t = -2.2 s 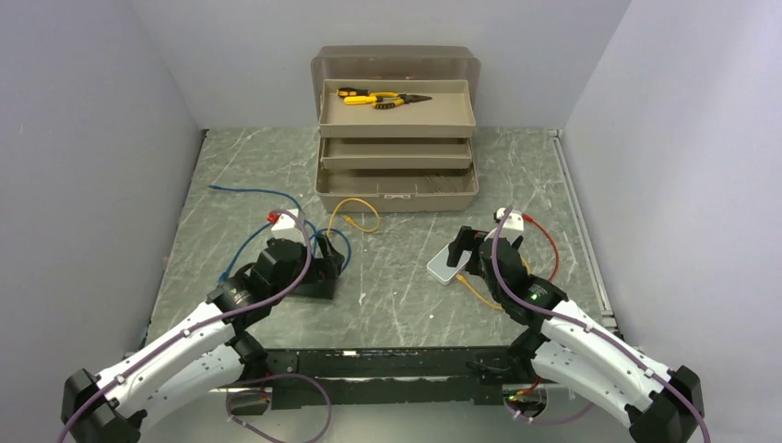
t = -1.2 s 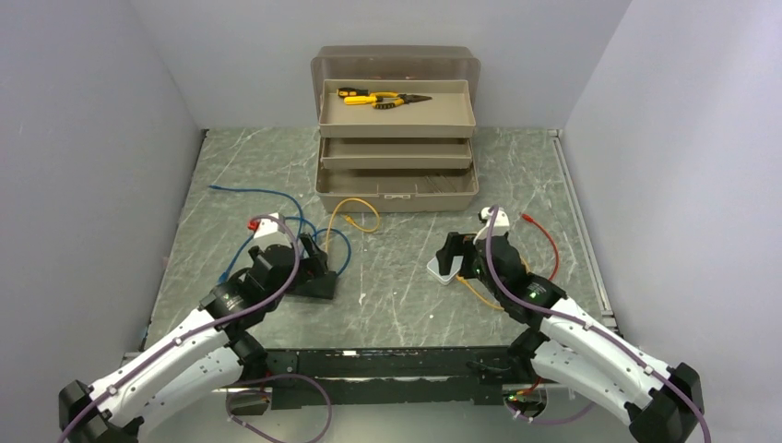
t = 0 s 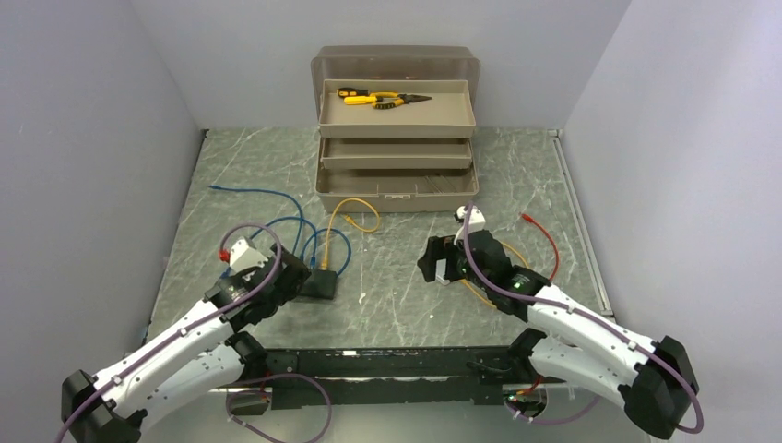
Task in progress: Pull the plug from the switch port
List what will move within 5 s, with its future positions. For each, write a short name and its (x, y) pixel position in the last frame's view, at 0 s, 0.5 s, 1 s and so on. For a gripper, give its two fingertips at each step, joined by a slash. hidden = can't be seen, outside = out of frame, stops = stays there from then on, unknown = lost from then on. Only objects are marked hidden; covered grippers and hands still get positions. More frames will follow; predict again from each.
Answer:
yellow ethernet cable: (347, 220) (347, 220) (347, 220) (347, 220) (347, 220) (348, 220) (353, 223) (361, 230) (376, 244) (386, 250) (386, 249)
long blue ethernet cable: (275, 210) (275, 210) (275, 210) (275, 210) (275, 210) (275, 210) (279, 209) (288, 209) (298, 215) (306, 222) (307, 224)
long blue ethernet cable: (276, 241) (276, 241) (277, 240) (277, 239) (277, 239) (279, 237) (284, 235) (293, 231) (316, 230) (333, 231) (334, 231)
short looped blue cable: (328, 252) (328, 252) (328, 252) (329, 252) (329, 252) (330, 252) (333, 253) (337, 258) (347, 268) (356, 271) (358, 271)
robot's left gripper: (277, 295)/(302, 269) (281, 302)/(304, 274) (282, 297)/(302, 269) (284, 292)/(303, 265) (282, 291)/(304, 264) (285, 292)/(307, 266) (287, 287)/(308, 264) (286, 286)/(308, 266) (289, 278)/(314, 266) (303, 270)/(327, 261) (298, 275)/(328, 260)
robot's right gripper: (419, 262)/(451, 255) (398, 269)/(428, 259) (374, 269)/(404, 258) (371, 269)/(400, 256) (376, 270)/(405, 258) (380, 270)/(410, 257) (384, 270)/(414, 257) (389, 269)/(420, 256) (393, 267)/(424, 253) stops

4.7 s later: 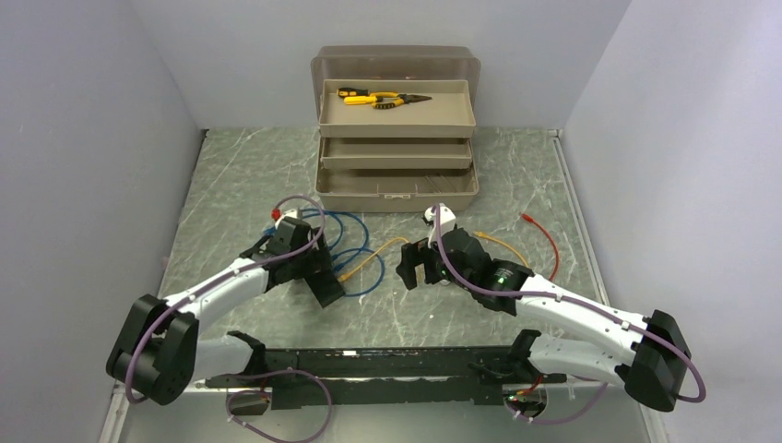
black network switch: (320, 279) (321, 282) (321, 283) (321, 283) (321, 283) (325, 282) (330, 280) (336, 277) (347, 270) stops
yellow ethernet cable: (387, 250) (384, 249) (384, 248) (384, 248) (384, 248) (387, 252) (394, 259) (400, 265) (408, 281) (411, 288) (411, 289)
long blue ethernet cable: (313, 223) (302, 225) (299, 225) (299, 225) (299, 225) (308, 226) (322, 226) (337, 227) (360, 228) stops
long blue ethernet cable: (336, 231) (332, 231) (331, 231) (331, 231) (331, 231) (337, 232) (348, 234) (359, 235) (380, 239) stops
short looped blue cable: (358, 270) (358, 271) (358, 272) (358, 272) (358, 272) (361, 274) (368, 279) (374, 283) (381, 288) stops
robot's left gripper: (300, 272)/(330, 262) (303, 287)/(333, 270) (291, 283)/(319, 262) (295, 291)/(324, 273) (287, 301)/(310, 280) (285, 302)/(304, 280) (296, 289)/(309, 274) (312, 276)/(321, 268) (341, 255)/(352, 250) (322, 241)/(341, 232) (314, 263)/(344, 252)
robot's right gripper: (398, 269)/(429, 254) (397, 270)/(428, 255) (389, 278)/(418, 262) (413, 260)/(445, 253) (368, 288)/(394, 273) (334, 295)/(351, 283) (329, 296)/(342, 288) (337, 295)/(346, 289) (355, 306)/(367, 299) (343, 301)/(364, 288) (376, 278)/(403, 263)

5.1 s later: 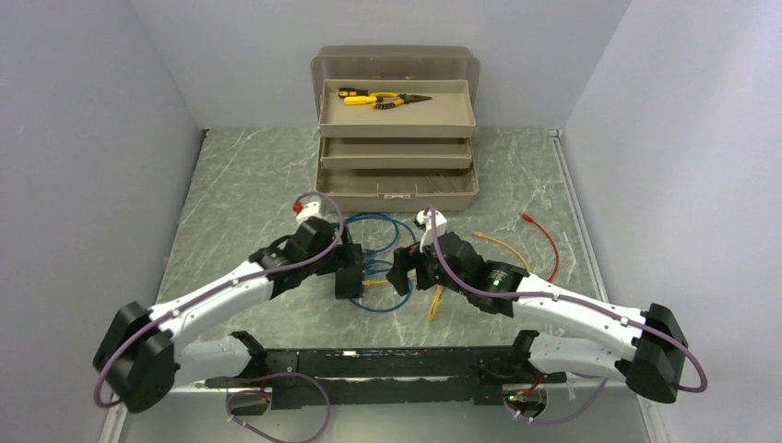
yellow ethernet cable: (411, 289) (411, 289) (410, 289) (410, 289) (411, 295) (414, 314) (418, 333) (416, 330) stops
long blue ethernet cable: (367, 228) (367, 228) (367, 228) (367, 228) (375, 229) (393, 239) (412, 248) (411, 244) stops
long blue ethernet cable: (386, 241) (386, 241) (386, 241) (387, 242) (392, 245) (405, 256) (418, 267) (417, 264) stops
short looped blue cable: (381, 289) (381, 289) (381, 289) (378, 291) (375, 297) (378, 308) (382, 319) (381, 313) stops
robot's left gripper: (324, 262)/(356, 255) (327, 268)/(361, 267) (331, 269)/(362, 271) (335, 270)/(359, 273) (336, 259)/(360, 265) (352, 238)/(373, 249) (351, 276)/(370, 287) (348, 269)/(368, 279) (335, 254)/(367, 265) (339, 284)/(339, 284) (343, 303)/(343, 303)
robot's right gripper: (388, 276)/(416, 261) (404, 278)/(433, 264) (407, 276)/(436, 262) (407, 277)/(437, 263) (409, 278)/(439, 264) (414, 267)/(444, 252) (413, 270)/(442, 255) (404, 281)/(432, 267) (403, 271)/(431, 261) (402, 254)/(418, 252) (396, 252)/(406, 251)

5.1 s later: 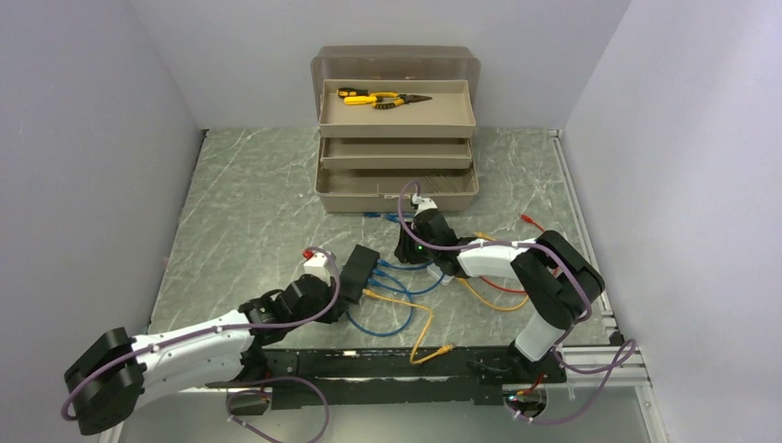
yellow ethernet cable: (414, 326) (412, 328) (394, 332) (382, 335) (382, 335) (382, 335) (382, 335) (382, 335) (382, 335) (384, 336) (388, 340)
long blue ethernet cable: (409, 239) (409, 241) (411, 249) (412, 253) (412, 253) (412, 253) (412, 253) (412, 253) (412, 253) (416, 255) (422, 260)
long blue ethernet cable: (415, 259) (414, 262) (413, 270) (412, 275) (412, 275) (412, 275) (412, 275) (412, 275) (412, 274) (415, 276) (420, 282)
short looped blue cable: (379, 307) (376, 308) (364, 306) (356, 305) (356, 305) (356, 305) (356, 305) (356, 304) (356, 302) (359, 306) (364, 316)
robot's left gripper: (347, 305)/(347, 305) (344, 301)/(344, 301) (328, 285)/(328, 285) (314, 262)/(327, 259) (326, 260)/(347, 257) (328, 258)/(347, 255) (330, 256)/(346, 253) (332, 254)/(347, 252) (332, 254)/(347, 251) (334, 254)/(349, 251) (342, 268)/(356, 266)
robot's right gripper: (396, 252)/(405, 251) (390, 265)/(399, 264) (385, 271)/(395, 270) (393, 255)/(413, 255) (382, 259)/(399, 262) (379, 260)/(389, 263) (376, 257)/(383, 261) (374, 261)/(379, 264) (375, 258)/(379, 262) (377, 259)/(382, 263) (387, 276)/(393, 280)

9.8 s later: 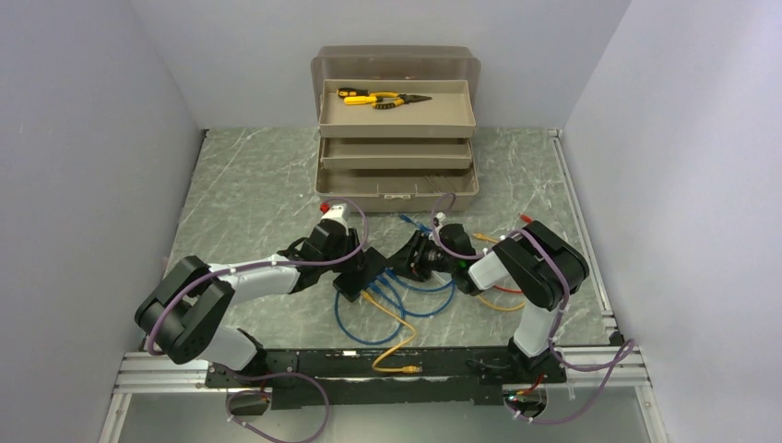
robot's left gripper: (355, 260)/(366, 259) (355, 260)/(366, 259) (355, 260)/(366, 259) (356, 260)/(367, 259) (352, 261)/(368, 260) (342, 266)/(370, 270) (350, 263)/(378, 271) (353, 262)/(380, 271) stops

